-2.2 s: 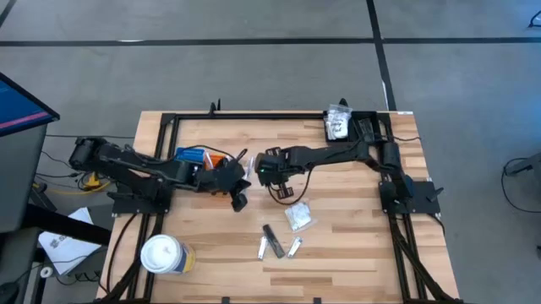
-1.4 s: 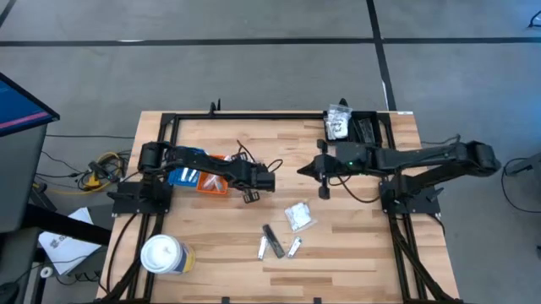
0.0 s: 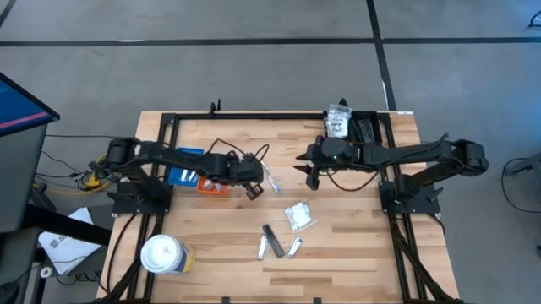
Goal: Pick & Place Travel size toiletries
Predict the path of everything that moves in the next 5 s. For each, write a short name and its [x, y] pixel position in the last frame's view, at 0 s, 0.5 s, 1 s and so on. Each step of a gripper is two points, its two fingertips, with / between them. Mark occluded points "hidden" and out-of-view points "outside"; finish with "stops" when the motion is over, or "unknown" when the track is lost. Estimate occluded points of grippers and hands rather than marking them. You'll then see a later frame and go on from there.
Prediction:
plastic-wrapped toothbrush: [270, 177] [270, 177] [271, 176] [272, 175] [280, 167] [288, 157] [281, 192] [260, 208] [259, 207] [258, 202] [258, 198]
robot's left gripper: [252, 174]/[252, 174] [244, 173]/[244, 173] [247, 175]/[247, 175] [250, 176]/[250, 176] [253, 174]/[253, 174] [255, 179]/[255, 179] [267, 193]/[267, 204] [267, 192]/[267, 208] [267, 195]/[266, 210] [267, 200]/[267, 205] [267, 202]/[267, 203]
robot's right gripper: [294, 167]/[296, 160] [276, 174]/[281, 164] [268, 179]/[273, 170] [273, 177]/[276, 172] [265, 163]/[265, 163] [288, 152]/[288, 152] [279, 193]/[279, 192] [260, 207]/[260, 206] [258, 203]/[258, 202] [258, 202]/[257, 201] [259, 204]/[256, 197]

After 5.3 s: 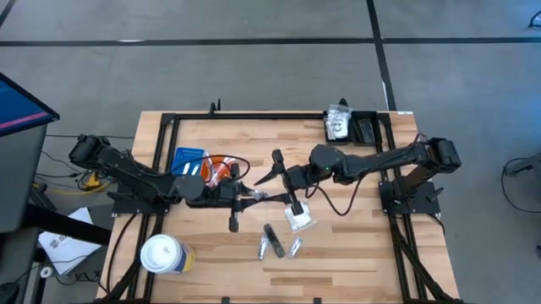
plastic-wrapped toothbrush: [258, 195] [260, 181] [235, 161] [225, 161] [214, 165] hidden hidden hidden hidden hidden hidden
robot's left gripper: [267, 195]/[267, 196] [265, 182]/[265, 182] [238, 160]/[238, 161] [229, 162]/[229, 162] [217, 166]/[217, 166] [217, 171]/[218, 171] [212, 173]/[215, 173] [211, 170]/[218, 171] [214, 173]/[214, 173] stops
robot's right gripper: [259, 201]/[254, 187] [267, 193]/[261, 175] [282, 152]/[281, 135] [294, 119]/[297, 105] [294, 116]/[297, 100] [291, 125]/[293, 108] stops

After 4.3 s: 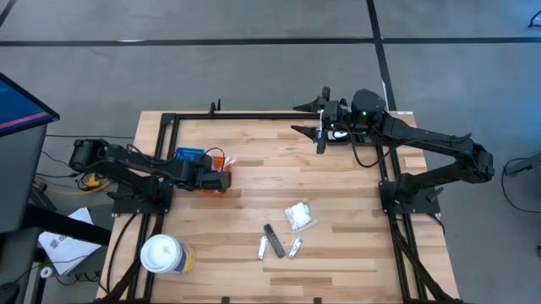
robot's left gripper: [215, 176]/[215, 176] [216, 177]/[216, 177] [217, 171]/[217, 171] [228, 168]/[228, 168] [240, 170]/[240, 170] [248, 179]/[248, 179] [251, 194]/[251, 194] [267, 218]/[267, 218] [265, 232]/[265, 232] [262, 252]/[262, 252] [268, 255]/[268, 255]
robot's right gripper: [291, 126]/[293, 109] [291, 126]/[293, 109] [291, 126]/[293, 109] [291, 129]/[293, 113] [296, 144]/[296, 128] [301, 165]/[299, 148] [305, 182]/[300, 165] [311, 189]/[304, 172] [313, 186]/[307, 169] [312, 180]/[307, 162] [311, 172]/[307, 155]

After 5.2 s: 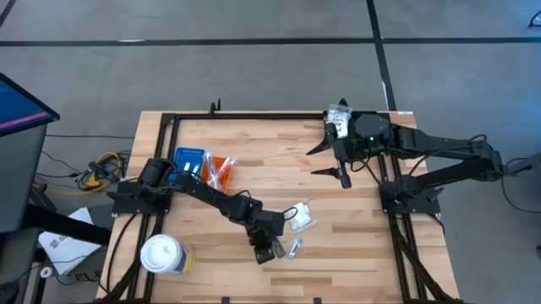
robot's left gripper: [267, 257]/[267, 257] [260, 245]/[260, 245] [252, 223]/[252, 223] [270, 243]/[270, 243] [262, 248]/[262, 248] [254, 239]/[254, 239] [255, 224]/[255, 224] [262, 235]/[263, 237] [263, 245]/[264, 246] [259, 246]/[259, 246] [256, 234]/[256, 234]

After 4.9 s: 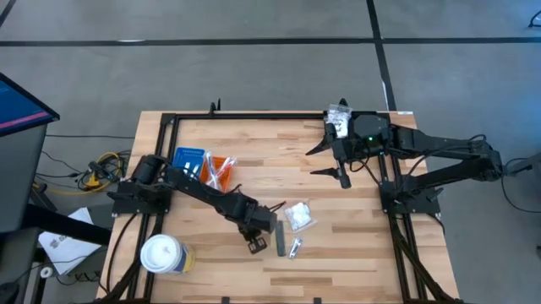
robot's left gripper: [253, 236]/[253, 236] [258, 223]/[259, 226] [256, 221]/[258, 232] [256, 224]/[257, 233] [256, 225]/[257, 229] [257, 224]/[258, 227] [250, 206]/[251, 209] [225, 188]/[227, 190] [197, 170]/[199, 172] [188, 168]/[190, 168] [189, 170]/[193, 171]

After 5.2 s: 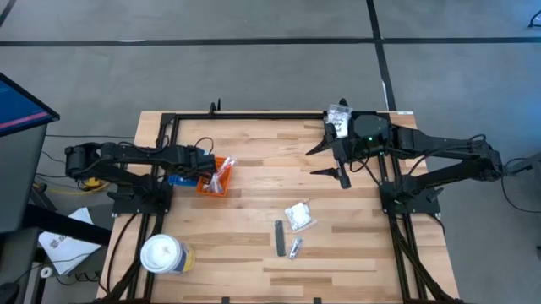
robot's left gripper: [188, 170]/[193, 172] [186, 168]/[195, 171] [194, 164]/[200, 167] [224, 167]/[228, 170] [238, 177]/[240, 181] [252, 186]/[253, 190] [256, 186]/[257, 191] [260, 176]/[259, 182] [235, 165]/[234, 172] [229, 167]/[228, 174] [230, 168]/[228, 175]
robot's right gripper: [310, 173]/[306, 155] [304, 173]/[300, 156] [304, 172]/[300, 155] [304, 172]/[300, 155] [304, 172]/[300, 155] [307, 178]/[303, 162] [313, 197]/[306, 181] [307, 200]/[300, 184] [275, 195]/[277, 184] [284, 222]/[286, 208] [331, 225]/[337, 211]

